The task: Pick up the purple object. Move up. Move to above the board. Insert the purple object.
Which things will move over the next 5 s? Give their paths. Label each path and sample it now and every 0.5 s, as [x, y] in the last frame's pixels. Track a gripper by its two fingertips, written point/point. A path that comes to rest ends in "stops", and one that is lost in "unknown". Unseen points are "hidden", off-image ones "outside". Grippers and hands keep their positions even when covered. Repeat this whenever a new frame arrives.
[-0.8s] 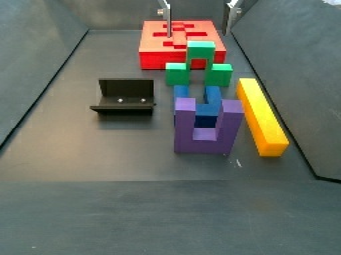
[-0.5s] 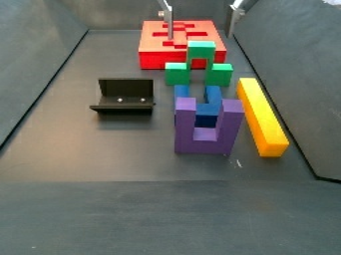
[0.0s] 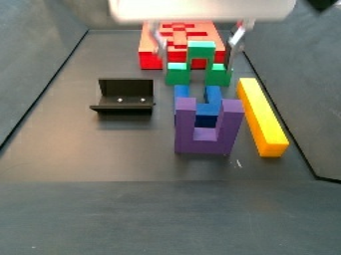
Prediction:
purple U-shaped block: [207, 127] [207, 127] [207, 127] [207, 127] [207, 127] [207, 127] [209, 128] [209, 126] [209, 126] [211, 126] [220, 84]
gripper: [165, 71]/[222, 70] [141, 93]/[201, 95] [138, 92]/[197, 96] [138, 95]/[193, 98] [150, 101]/[201, 104] [161, 111]/[212, 114] [175, 112]/[197, 114] [173, 111]/[197, 112] [174, 112]/[198, 114] [177, 111]/[200, 113] [175, 74]/[202, 76]

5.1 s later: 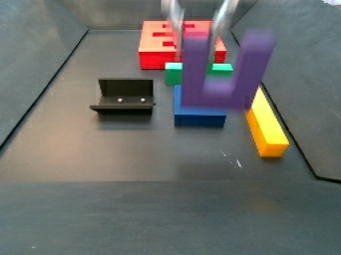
purple U-shaped block: [223, 73] [225, 29] [223, 0] hidden hidden hidden [178, 0] [176, 3] [176, 9] [178, 11] [179, 13]
gripper: [178, 53]/[207, 54] outside outside outside outside outside outside outside outside outside outside

